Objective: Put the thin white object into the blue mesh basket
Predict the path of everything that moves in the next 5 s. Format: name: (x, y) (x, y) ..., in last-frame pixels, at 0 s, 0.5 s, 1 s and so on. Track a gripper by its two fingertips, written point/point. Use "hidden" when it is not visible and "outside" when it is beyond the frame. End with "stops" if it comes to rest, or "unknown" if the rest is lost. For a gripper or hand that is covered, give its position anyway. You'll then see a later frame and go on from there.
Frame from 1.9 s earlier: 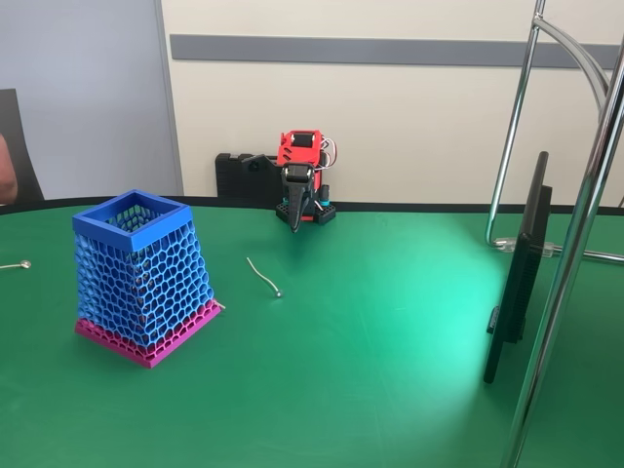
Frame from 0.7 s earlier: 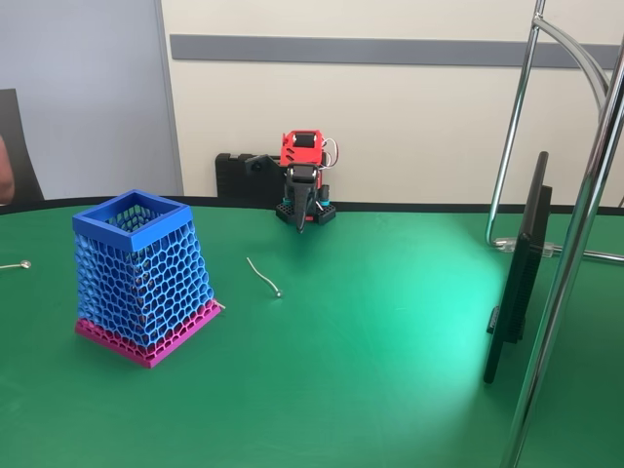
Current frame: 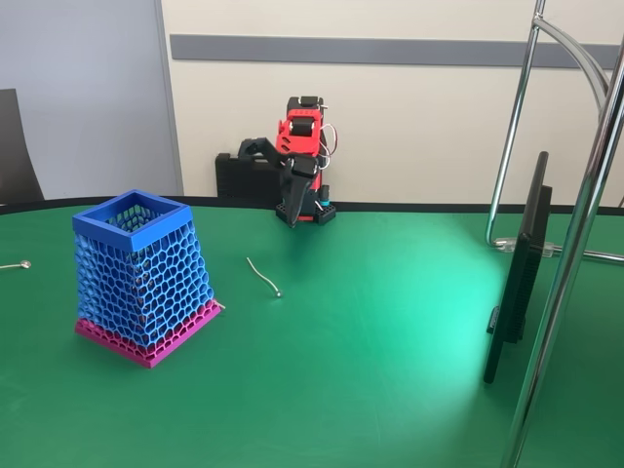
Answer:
gripper: (291, 228)/(291, 228) (285, 231)/(285, 231) (275, 242)/(275, 242) (275, 253)/(275, 253) (270, 255)/(270, 255) (269, 268)/(278, 269) (265, 277)/(283, 277) (264, 284)/(282, 284) (264, 291)/(281, 291) (266, 292)/(282, 292) (268, 296)/(284, 296)

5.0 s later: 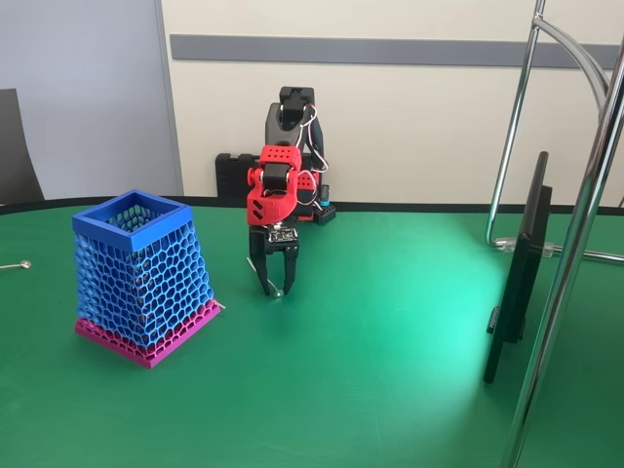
thin white wick with metal tab: (264, 278) (261, 278) (267, 278) (266, 270) (243, 231) (199, 173) (178, 166) (162, 171) (152, 174) (161, 169) (160, 166)
gripper: (268, 296)/(284, 296) (269, 297)/(274, 297) (269, 297)/(272, 297) (268, 287)/(271, 287) (241, 228)/(245, 228) (200, 139)/(204, 140) (183, 122)/(186, 123) (144, 120)/(147, 121) (136, 148)/(155, 155) (151, 141)/(178, 149) (144, 131)/(168, 139)

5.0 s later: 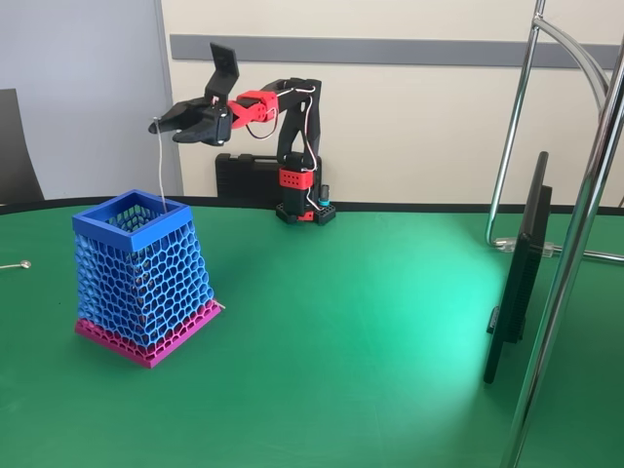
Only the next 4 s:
gripper: (144, 131)/(168, 139) (129, 133)/(149, 145) (161, 146)/(167, 148) (223, 186)/(223, 186) (286, 226)/(286, 226) (305, 231)/(305, 231) (312, 234)/(312, 234) stops

